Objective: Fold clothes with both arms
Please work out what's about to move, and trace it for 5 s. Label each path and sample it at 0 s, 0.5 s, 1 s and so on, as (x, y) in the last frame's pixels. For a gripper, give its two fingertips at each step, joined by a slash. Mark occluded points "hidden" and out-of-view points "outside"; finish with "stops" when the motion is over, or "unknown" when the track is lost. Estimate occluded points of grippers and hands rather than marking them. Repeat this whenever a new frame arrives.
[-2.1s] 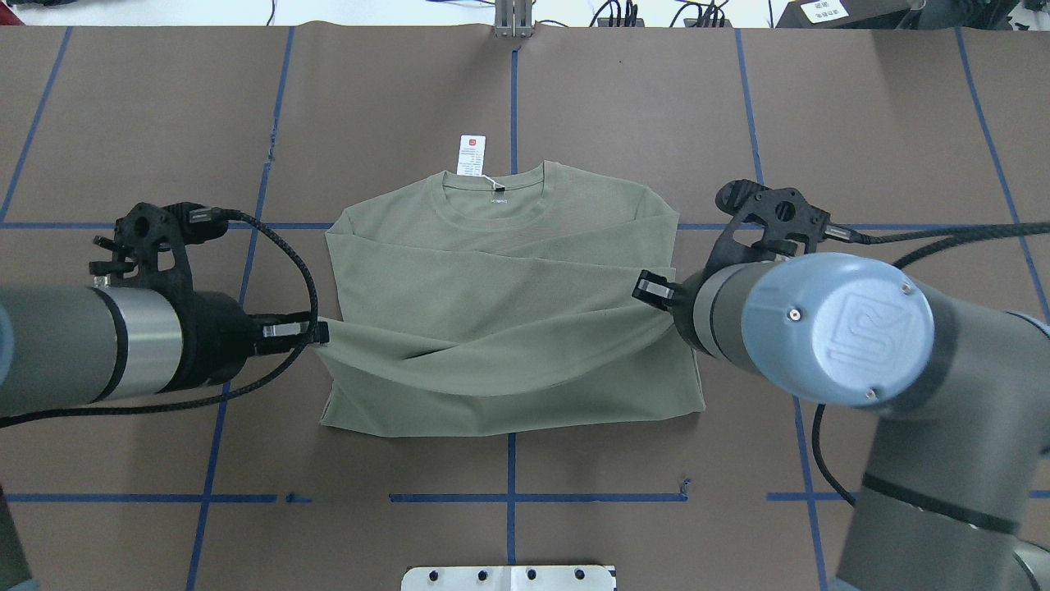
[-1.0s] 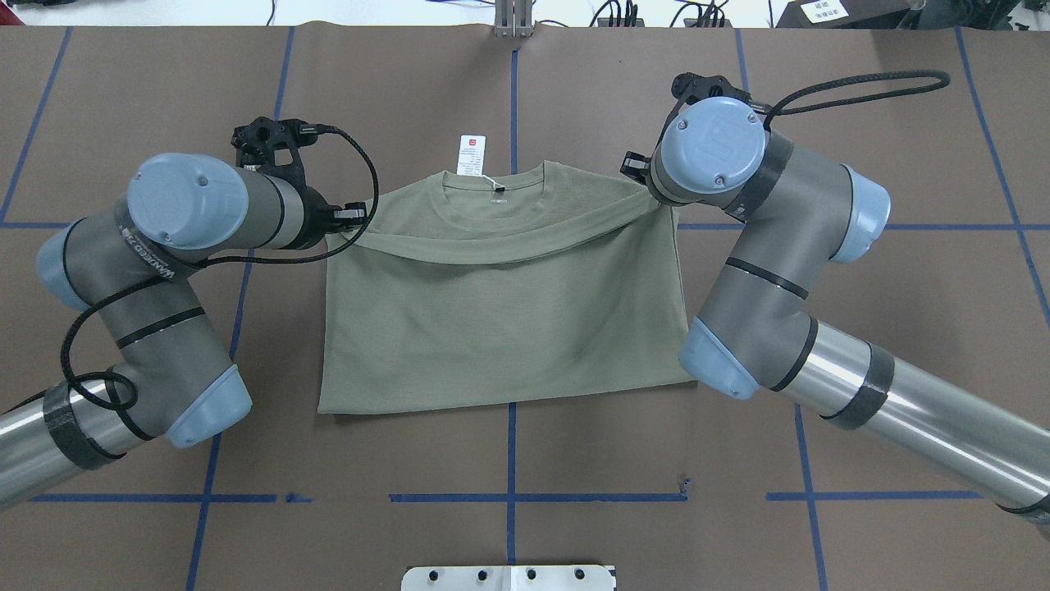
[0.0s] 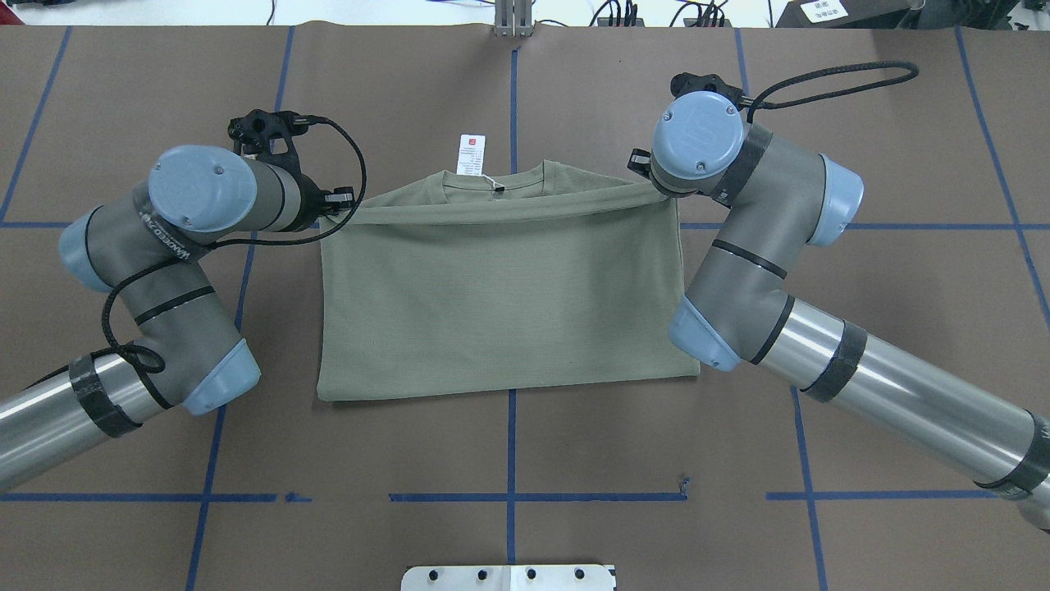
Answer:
robot's left gripper: (332, 208)/(335, 207) (329, 203)/(347, 201) (311, 201)/(367, 206) (269, 264)/(323, 261) (299, 336)/(337, 323) (318, 373)/(355, 359) (321, 379)/(357, 366) (324, 384)/(357, 372) (327, 386)/(355, 376) (335, 381)/(344, 378) (330, 364)/(331, 364)
robot's right gripper: (670, 182)/(672, 183) (671, 186)/(677, 187) (649, 172)/(702, 179) (651, 167)/(713, 175) stops

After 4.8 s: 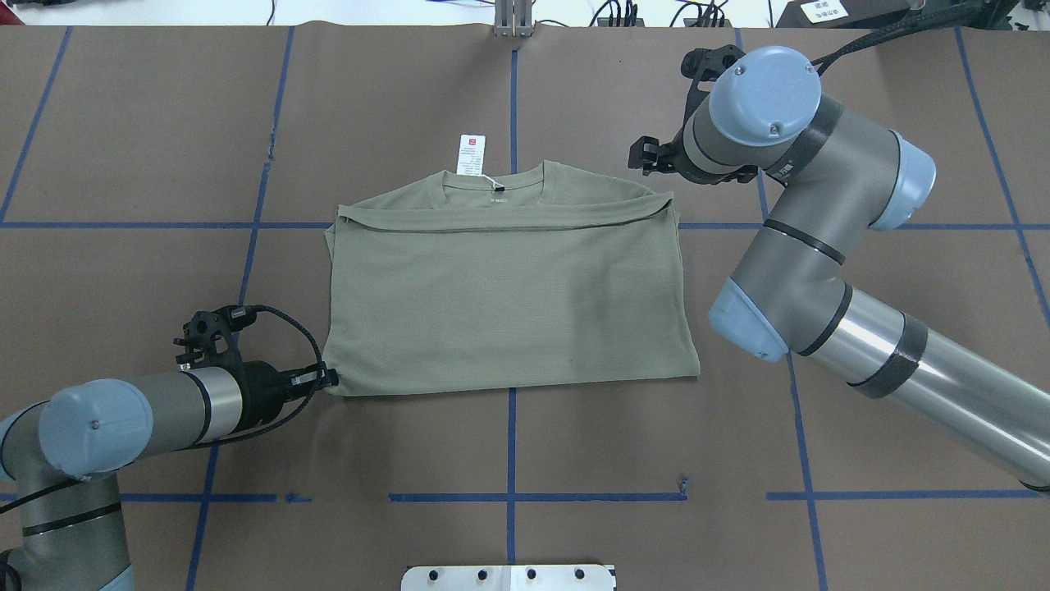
olive green T-shirt: (509, 284) (491, 274) (468, 257) (440, 228) (427, 212) stops
robot's left gripper: (335, 375)/(336, 375) (302, 316)/(303, 316) (265, 204)/(266, 204) (283, 109)/(285, 109) (264, 92)/(277, 94) (241, 117)/(289, 123) (244, 123)/(295, 128) (251, 130)/(302, 134) stops
robot's right gripper: (648, 169)/(710, 178) (648, 170)/(710, 178) (644, 171)/(706, 179) (641, 174)/(703, 183) (609, 187)/(667, 203) (547, 187)/(588, 214) (532, 224)/(570, 249) (541, 237)/(575, 258) (548, 241)/(574, 257) (547, 245)/(573, 261) (545, 250)/(569, 264)

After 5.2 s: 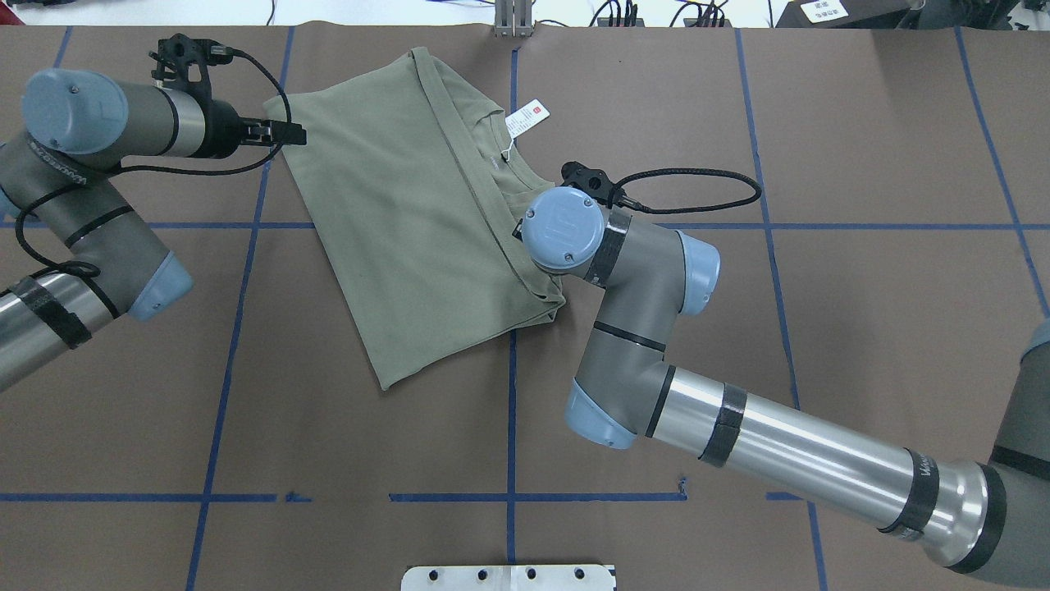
olive green T-shirt: (427, 212) (428, 221) (474, 277) (485, 295) (486, 295) (486, 295) (486, 295) (486, 295) (486, 295) (489, 297) (495, 300)
robot's right gripper: (551, 254)/(561, 259) (566, 272)/(567, 272) (590, 371)/(591, 372) (579, 395)/(608, 405) (573, 369)/(640, 367) (541, 403)/(602, 384) (541, 426)/(592, 407) (557, 422)/(567, 417) (562, 418)/(563, 418) (605, 417)/(606, 416) (623, 432)/(624, 432)

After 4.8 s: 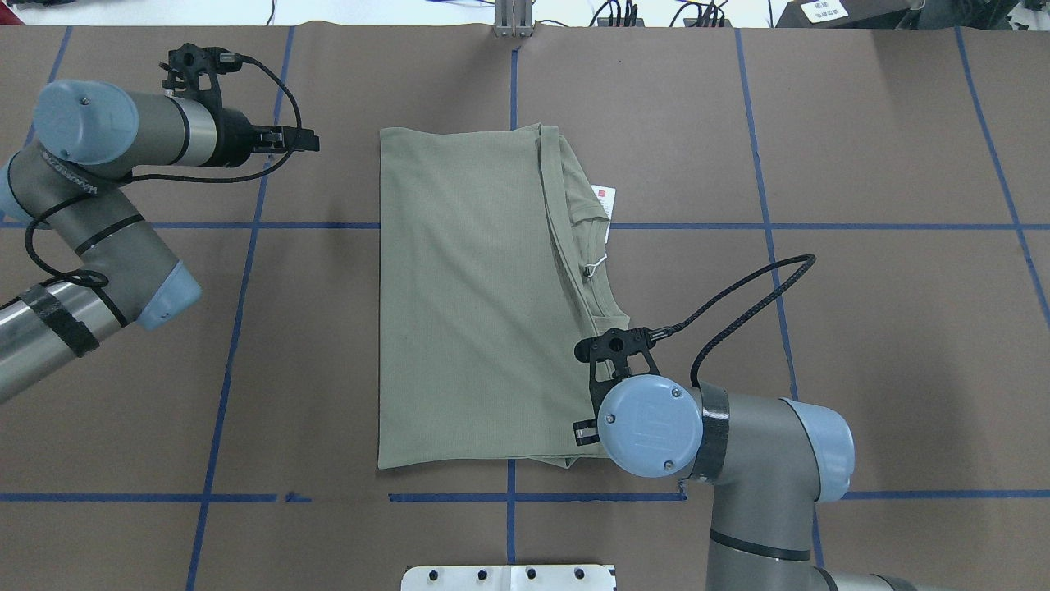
robot's left gripper: (267, 144)/(317, 144) (268, 145)/(318, 144) (284, 153)/(333, 149) (323, 232)/(370, 219) (335, 366)/(377, 342) (362, 437)/(398, 410) (372, 459)/(407, 433) (385, 464)/(419, 439) (382, 466)/(417, 442) stops
robot's right gripper: (621, 424)/(622, 424) (616, 428)/(629, 426) (565, 366)/(625, 366) (573, 327)/(629, 353) (600, 309)/(649, 344) stops

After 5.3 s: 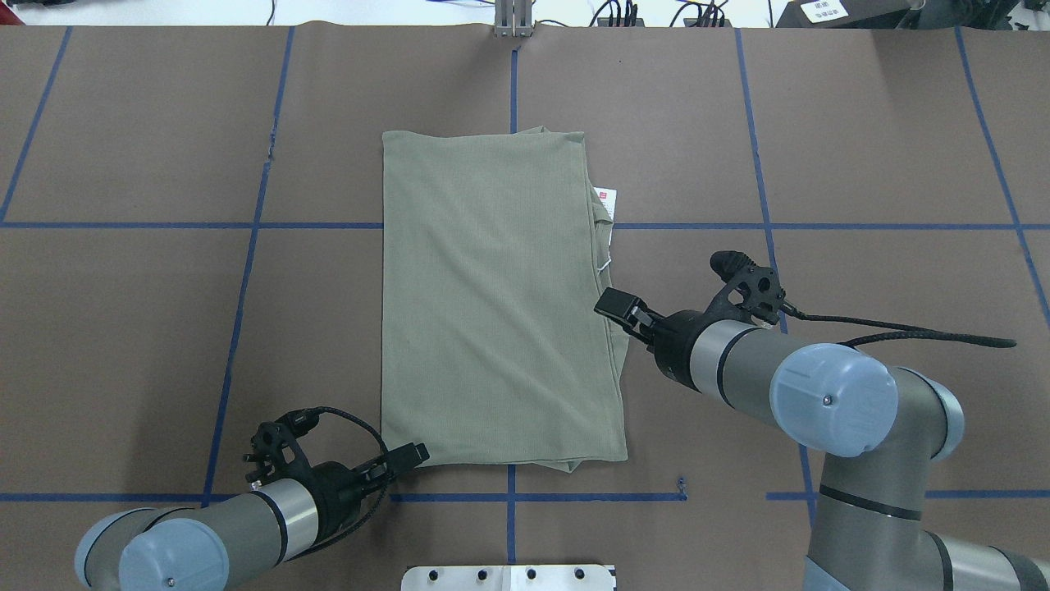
olive green T-shirt: (497, 302) (497, 302) (497, 302) (497, 302) (497, 302) (497, 302) (497, 302) (497, 303) (499, 309) (505, 369) (503, 352)
robot's left gripper: (391, 468)/(427, 448) (415, 458)/(426, 452) (420, 450)/(422, 449) (421, 448)/(422, 447) (422, 447)/(423, 447) (422, 448)/(423, 447) (422, 448)/(423, 447) (423, 448)/(424, 447) (424, 450)/(426, 450) (408, 470)/(410, 469) (409, 423)/(411, 422)
robot's right gripper: (600, 305)/(649, 341) (598, 305)/(646, 341) (587, 329)/(636, 369) (567, 400)/(618, 439) (573, 410)/(622, 446) (571, 410)/(617, 443) (571, 411)/(601, 434) (583, 416)/(586, 419) (582, 410)/(586, 414) (603, 447)/(608, 450) (589, 406)/(594, 409)

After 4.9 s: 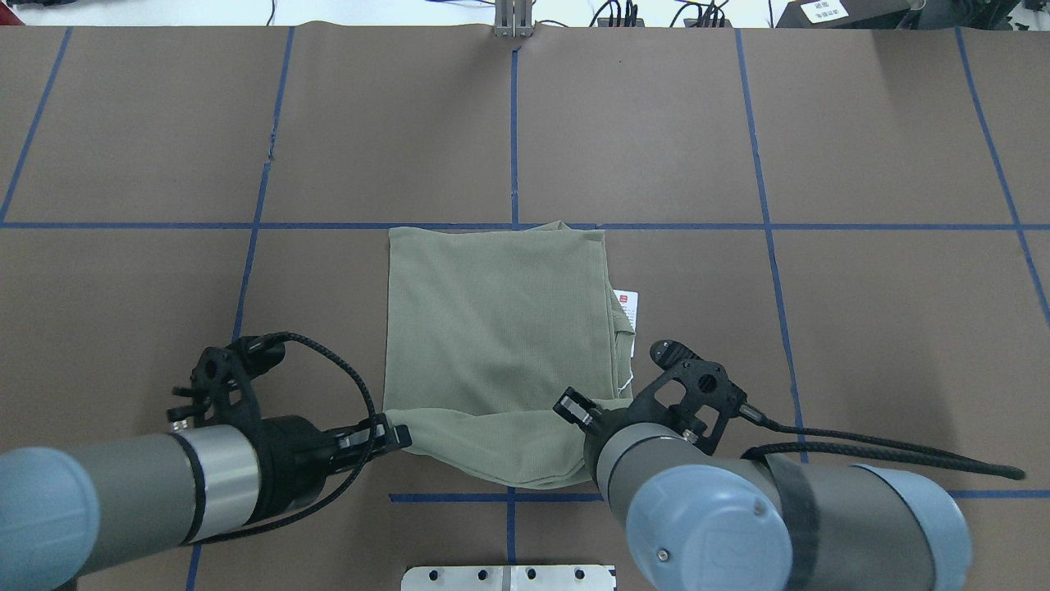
olive green T-shirt: (504, 355) (502, 337) (504, 324) (506, 319) stops
robot's left gripper: (406, 435)/(407, 434) (418, 345)/(420, 345) (411, 283)/(413, 282) (406, 273)/(408, 273) (408, 273)/(409, 272) (375, 246)/(415, 242) (354, 235)/(411, 232) stops
robot's right gripper: (593, 417)/(598, 421) (582, 343)/(586, 346) (568, 288)/(571, 291) (568, 261)/(572, 264) (561, 252)/(567, 256) (538, 229)/(569, 247) (516, 281)/(548, 294) (538, 242)/(570, 253) (591, 182)/(621, 194) (538, 189)/(567, 203) (524, 228)/(549, 241)

